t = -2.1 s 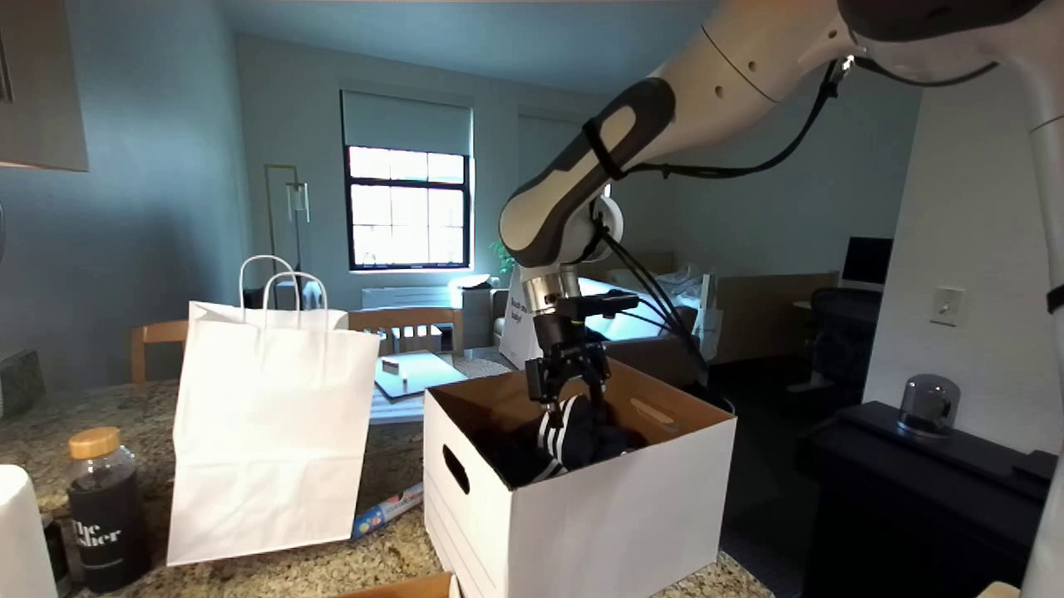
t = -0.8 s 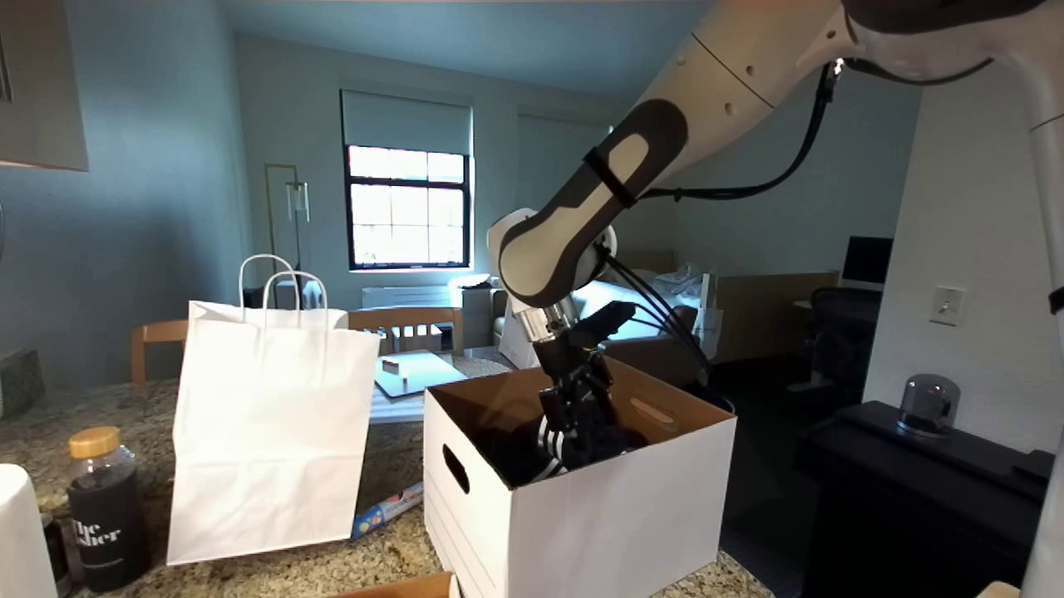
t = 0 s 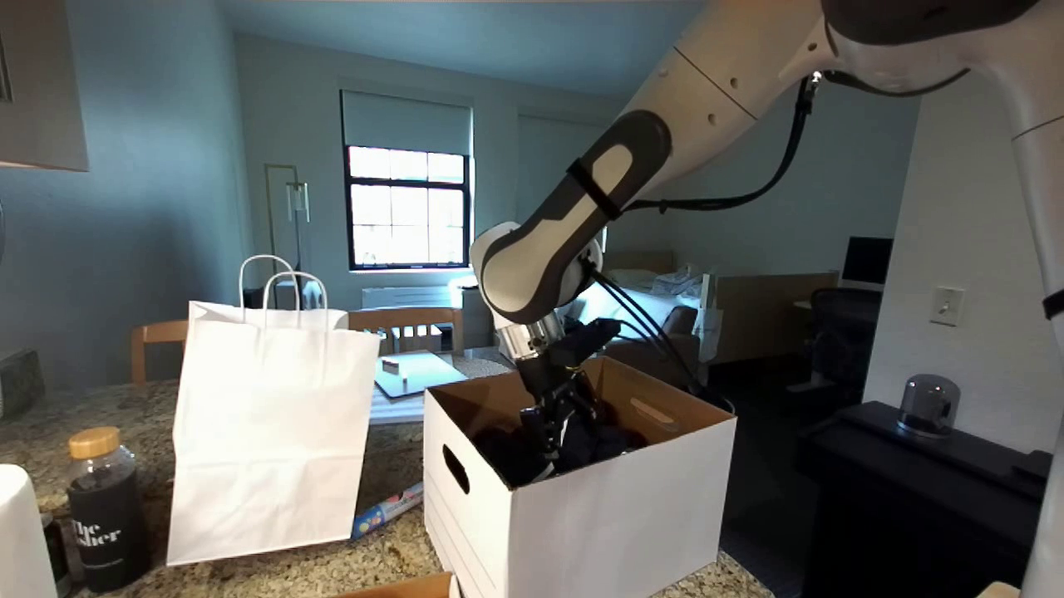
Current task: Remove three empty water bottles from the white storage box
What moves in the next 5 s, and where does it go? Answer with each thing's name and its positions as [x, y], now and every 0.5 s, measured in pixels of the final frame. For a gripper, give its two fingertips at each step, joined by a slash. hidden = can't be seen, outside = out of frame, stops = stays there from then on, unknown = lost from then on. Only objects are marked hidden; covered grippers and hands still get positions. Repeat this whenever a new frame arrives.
gripper: [594, 437]/[566, 470] [575, 437]/[557, 476] [563, 436]/[547, 476] [544, 433]/[520, 467] [521, 430]/[481, 452] [525, 428]/[482, 449] [562, 419]/[521, 441] [594, 412]/[567, 442] [598, 426]/[589, 455] stops

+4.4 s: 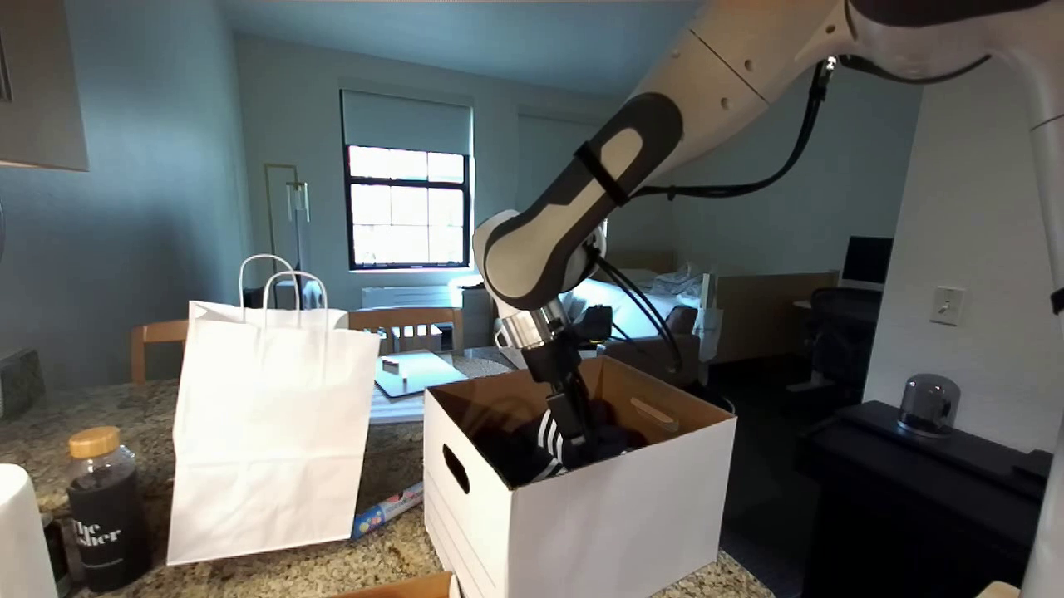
gripper: [593, 429]/[589, 456] [591, 428]/[587, 456] [581, 428]/[576, 456] [576, 431]/[572, 463] [593, 434]/[596, 465] [602, 435]/[610, 458] [600, 456]/[608, 479] [599, 461]/[607, 484] [600, 453]/[613, 477] [601, 453]/[618, 479] [607, 441]/[625, 469]

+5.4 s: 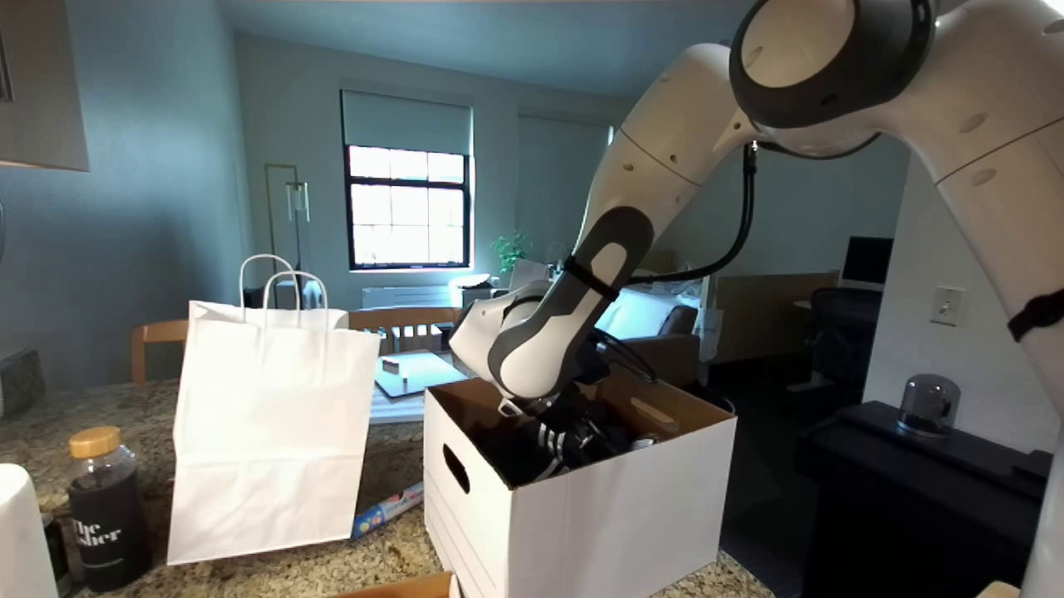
gripper: [609, 439]/[626, 469] [614, 437]/[629, 470] [616, 432]/[630, 466] [617, 423]/[630, 457] [615, 398]/[626, 432] [622, 384]/[629, 418] [623, 397]/[625, 430] [611, 410]/[609, 442] [615, 411]/[611, 443] [631, 406]/[623, 439] [644, 417]/[633, 449]

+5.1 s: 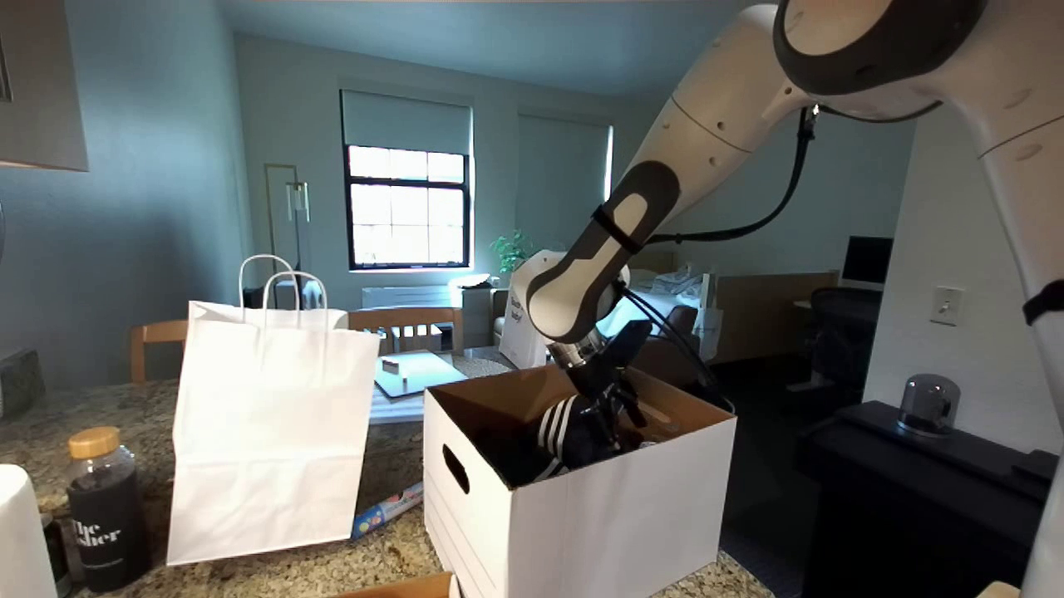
gripper: [642, 426]/[627, 458] [638, 434]/[612, 463] [637, 431]/[610, 460] [648, 426]/[633, 458] [632, 426]/[633, 455] [630, 426]/[648, 448] [637, 424]/[662, 444] [649, 422]/[674, 444] [652, 422]/[678, 441] [638, 428]/[666, 442] [620, 433]/[646, 447]

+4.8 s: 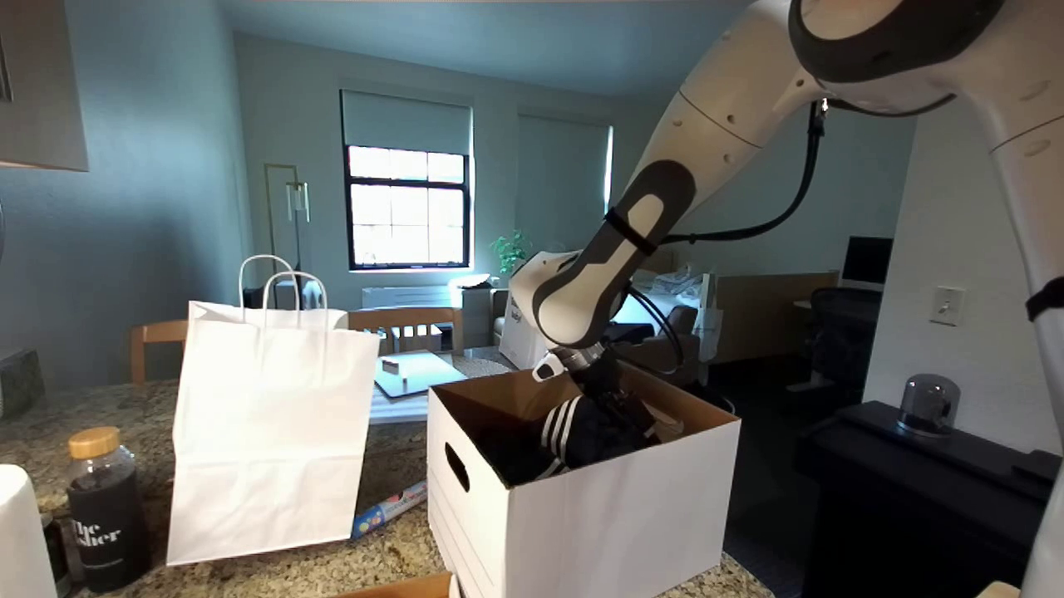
gripper: [628, 430]/[654, 445] [621, 440]/[646, 453] [627, 458]/[653, 465] [622, 463]/[647, 467] [626, 462]/[649, 466] [633, 460]/[656, 463] [642, 462]/[665, 463] [646, 465]/[668, 466] [653, 467]/[675, 468] [677, 465]/[699, 466] [691, 469]/[713, 471]

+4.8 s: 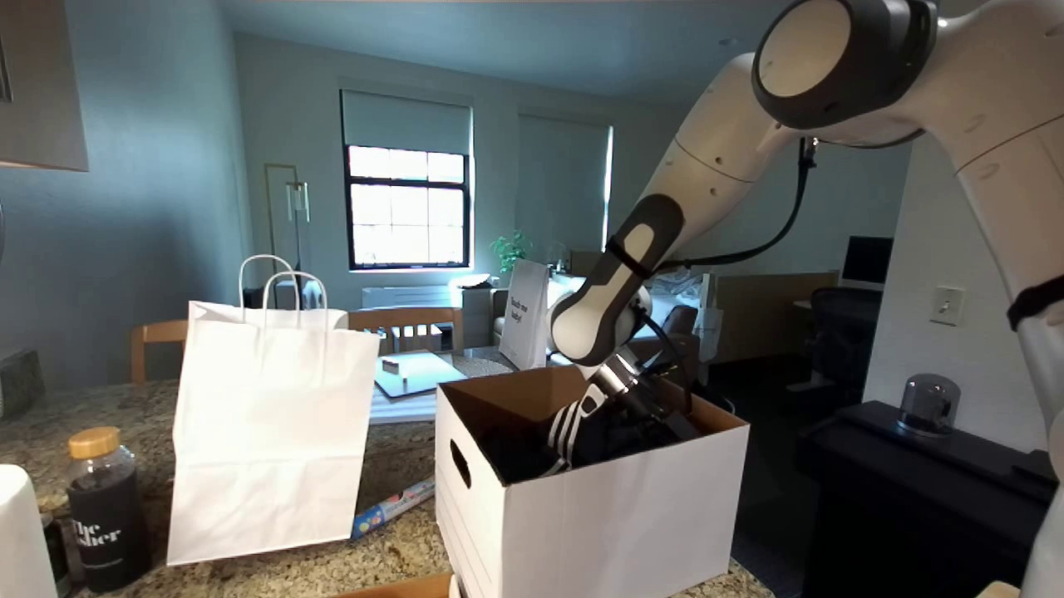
white cardboard storage box: [588, 488] [591, 489] [593, 489] [596, 490] [606, 493] [614, 495] stops
clear water bottle with blue label and cap: hidden hidden hidden hidden hidden [677, 458] [674, 441] [644, 372] [584, 289] [452, 276] [371, 395]
gripper: [690, 469]/[712, 471] [693, 471]/[713, 474] [698, 475]/[713, 478] [704, 477]/[718, 481] [721, 458]/[735, 465] [722, 439]/[736, 451] [719, 420]/[731, 436] [700, 361]/[702, 378] [643, 287]/[633, 303] [517, 271]/[489, 291] [445, 397]/[415, 430]

